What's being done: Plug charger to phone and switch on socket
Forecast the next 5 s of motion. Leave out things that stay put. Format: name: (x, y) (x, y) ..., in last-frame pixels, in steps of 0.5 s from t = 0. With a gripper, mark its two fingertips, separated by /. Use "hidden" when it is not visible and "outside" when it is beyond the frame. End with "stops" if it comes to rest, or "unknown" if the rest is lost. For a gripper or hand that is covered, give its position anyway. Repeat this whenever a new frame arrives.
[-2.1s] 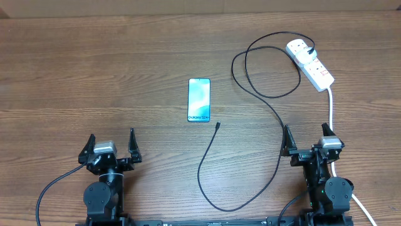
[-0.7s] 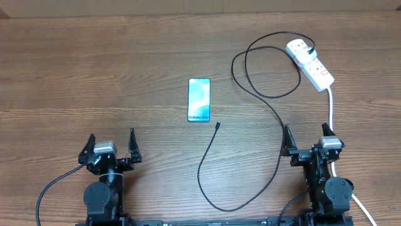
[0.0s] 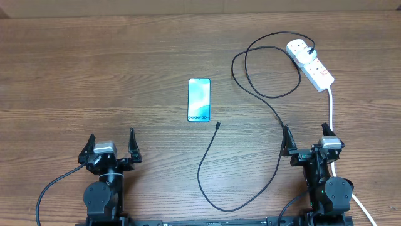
robot's left gripper: (96, 135)/(130, 131) (96, 135)/(130, 131) (112, 132)/(144, 132) (117, 122)/(147, 131) (81, 112)/(122, 125) (110, 81)/(145, 81) (153, 89)/(186, 86) (164, 91)/(199, 88) (179, 91)/(210, 88) (183, 88)/(213, 84) (184, 90)/(214, 89)

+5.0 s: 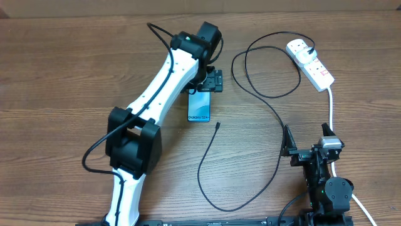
robot's left gripper: (184, 90)/(214, 89) (183, 92)/(211, 90) (184, 89)/(213, 87) (185, 88)/(213, 85) (185, 88)/(214, 85) (185, 92)/(213, 90) (188, 97)/(215, 97) (182, 98)/(209, 97) (184, 98)/(211, 97) stops

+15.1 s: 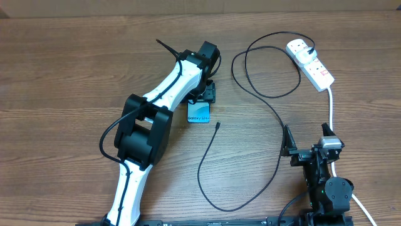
blue-screen Galaxy phone: (199, 101) (195, 107) (204, 107) (211, 93) (217, 79) (218, 69) (215, 67) (214, 67) (214, 67) (214, 67) hidden
robot's left gripper: (188, 102)/(207, 102) (186, 107)/(204, 107) (195, 109)/(214, 106) (209, 102)/(223, 90) (220, 85)/(225, 67) (216, 76)/(218, 57) (213, 75)/(215, 55) stops
robot's right gripper: (288, 127)/(323, 125) (288, 127)/(323, 124) (289, 127)/(323, 124) (289, 127)/(323, 124) (289, 127)/(323, 124) (290, 125)/(325, 122) (271, 150)/(299, 123) (273, 116)/(301, 100) (229, 98)/(255, 95) (205, 82)/(231, 83) (210, 71)/(228, 73)

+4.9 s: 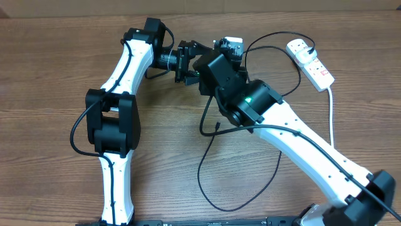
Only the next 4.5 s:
robot's left gripper: (213, 75)/(215, 55) (213, 75)/(216, 55) (213, 75)/(216, 55) (213, 75)/(216, 55) (212, 76)/(216, 56) (212, 78)/(216, 55) (199, 76)/(206, 49) (196, 73)/(203, 47) (198, 72)/(202, 50) (200, 70)/(202, 51)
robot's right gripper: (209, 70)/(228, 72) (213, 70)/(227, 71) (215, 71)/(223, 72) (216, 71)/(222, 72) (217, 72)/(220, 72) (218, 73)/(218, 73) (227, 70)/(227, 70) (238, 61)/(238, 61) (226, 66)/(226, 66) (223, 69)/(223, 69)

